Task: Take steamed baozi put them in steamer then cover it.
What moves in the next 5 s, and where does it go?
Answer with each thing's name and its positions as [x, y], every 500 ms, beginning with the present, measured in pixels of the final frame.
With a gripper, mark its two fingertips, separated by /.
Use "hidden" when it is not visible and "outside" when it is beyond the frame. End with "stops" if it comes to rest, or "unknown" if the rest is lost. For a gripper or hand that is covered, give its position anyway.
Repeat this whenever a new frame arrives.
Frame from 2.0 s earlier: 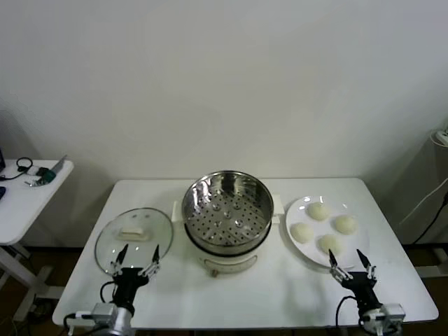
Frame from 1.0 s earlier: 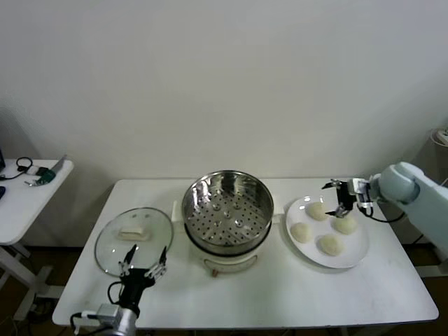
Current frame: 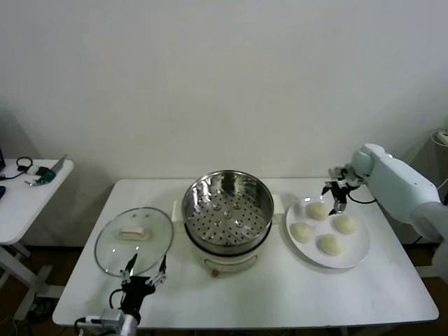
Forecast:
white baozi: [318, 211] [317, 210] [316, 209] [308, 194] [273, 161] [238, 188] [228, 200] [224, 192] stops
robot's right gripper: [321, 199]/[326, 220] [318, 203]/[321, 223] [317, 205]/[320, 220] [308, 177]/[314, 192] [252, 157]/[268, 168] [224, 192]/[241, 198] [216, 194]/[233, 199] [213, 188]/[232, 196] [223, 170]/[246, 185] [297, 175]/[309, 199] [308, 211]/[316, 234]

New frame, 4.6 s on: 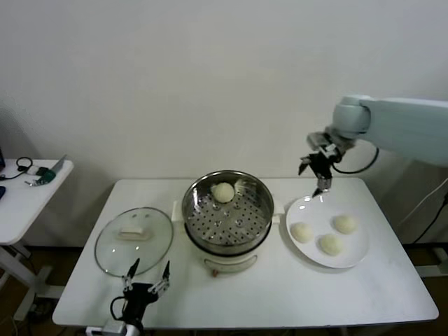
white baozi: [302, 232] [301, 232] [301, 232] [300, 226] [283, 195] [249, 172] [224, 198] [208, 214] stops
robot's right gripper: [305, 184]/[316, 208] [305, 215]/[313, 238] [300, 224]/[306, 245] [299, 225]/[303, 241] [286, 176]/[292, 193] [226, 168]/[234, 187] [207, 195]/[216, 212] [200, 205]/[209, 225] [225, 186]/[237, 210] [311, 194]/[322, 220] [331, 225]/[341, 250]

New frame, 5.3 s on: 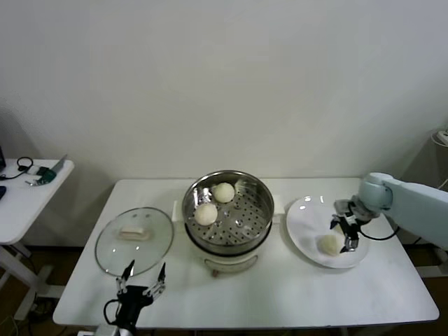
white baozi: [332, 244] [328, 234] [307, 206] [269, 190] [243, 226] [231, 233] stops
robot's right gripper: [331, 233]/[339, 257] [328, 238]/[335, 257] [305, 192]/[316, 209] [244, 193]/[266, 203] [227, 229]/[249, 233] [214, 232]/[239, 236] [257, 187]/[283, 202] [338, 186]/[353, 210] [352, 205]/[361, 228] [345, 214]/[352, 235] [343, 219]/[349, 236]

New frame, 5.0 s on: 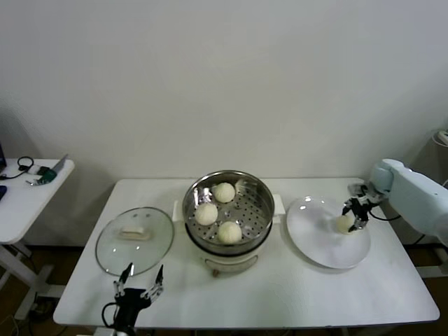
white baozi: [344, 224] [330, 187] [285, 192] [256, 204] [251, 211] stops
robot's left gripper: [133, 268]/[162, 270] [135, 265]/[165, 267] [133, 259]/[163, 261] [128, 258]/[158, 259] [127, 258]/[157, 259] [127, 257]/[157, 258] [128, 250]/[159, 252] [125, 241]/[156, 244] [119, 240]/[150, 246] [96, 230]/[125, 239] [110, 233]/[125, 245]
robot's right gripper: [343, 219]/[349, 236] [327, 180]/[333, 197] [270, 166]/[276, 186] [253, 198]/[259, 217] [248, 203]/[253, 221] [244, 179]/[248, 203] [267, 140]/[257, 164] [284, 138]/[262, 156] [348, 212]/[320, 215] [369, 267]/[339, 264] [372, 283]/[342, 278]

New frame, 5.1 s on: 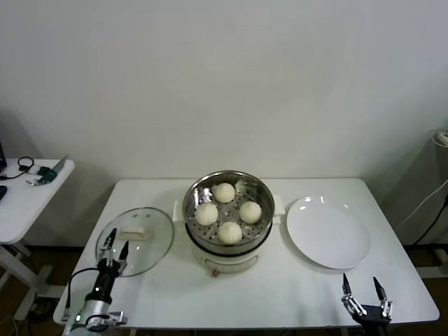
glass lid with white handle: [134, 242] [134, 242] [134, 242] [134, 240] [133, 238] [132, 231] [132, 203] [158, 189] [207, 194] [227, 200] [227, 207]
robot's left gripper: [112, 233]/[126, 245] [121, 228]/[130, 241] [120, 221]/[128, 235] [124, 222]/[129, 232] [127, 227]/[128, 229] [122, 220]/[123, 221] [96, 188]/[97, 189] [135, 167]/[136, 169] [194, 170]/[195, 172] [220, 180]/[220, 181] [222, 187]/[222, 189]
robot's right gripper: [373, 285]/[342, 280] [379, 290]/[347, 284] [381, 289]/[349, 283] [383, 289]/[351, 282] [382, 288]/[350, 281] [388, 287]/[355, 280] [399, 286]/[364, 279] [397, 284]/[363, 277] [396, 279]/[362, 272] [399, 278]/[365, 271] [400, 278]/[366, 271]

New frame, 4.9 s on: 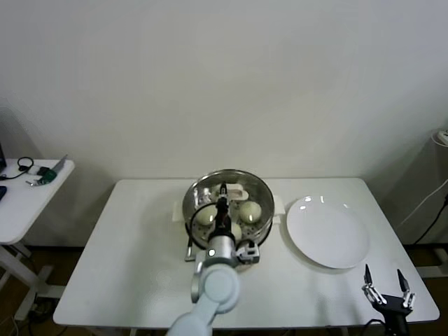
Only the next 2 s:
robot's left gripper: [222, 186]/[222, 187] [221, 189]/[221, 191] [218, 187]/[220, 195] [214, 182]/[225, 203] [156, 185]/[184, 201]
robot's right gripper: [399, 278]/[365, 271] [400, 279]/[367, 271] [399, 279]/[365, 272] [394, 280]/[362, 273] [389, 280]/[357, 274]

